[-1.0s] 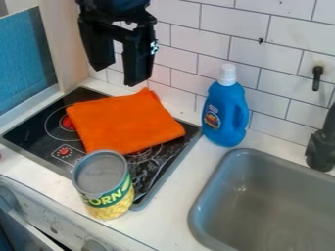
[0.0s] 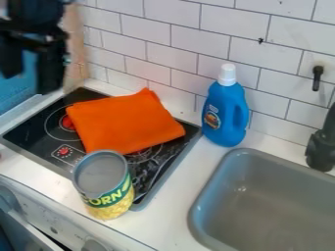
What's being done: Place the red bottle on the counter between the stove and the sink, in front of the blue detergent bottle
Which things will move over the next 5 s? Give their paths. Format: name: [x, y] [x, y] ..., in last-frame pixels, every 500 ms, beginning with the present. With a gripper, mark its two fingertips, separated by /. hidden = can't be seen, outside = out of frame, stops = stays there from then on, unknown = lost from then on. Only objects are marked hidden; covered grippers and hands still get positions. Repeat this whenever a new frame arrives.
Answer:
red bottle with yellow label: hidden hidden hidden hidden hidden hidden hidden [17, 119] [99, 96] [170, 85] [194, 119]
black robot gripper: [12, 75]/[48, 92] [2, 68]/[10, 84] outside outside outside outside outside outside outside [154, 56]/[162, 61] [183, 87]/[192, 92]

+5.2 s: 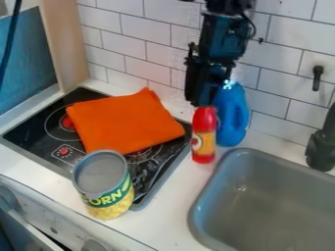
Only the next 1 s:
red bottle with yellow label: [204, 132] [199, 137] [193, 141]
black robot gripper: [195, 100]/[204, 105] [188, 105]/[199, 113] [182, 111]/[193, 121]

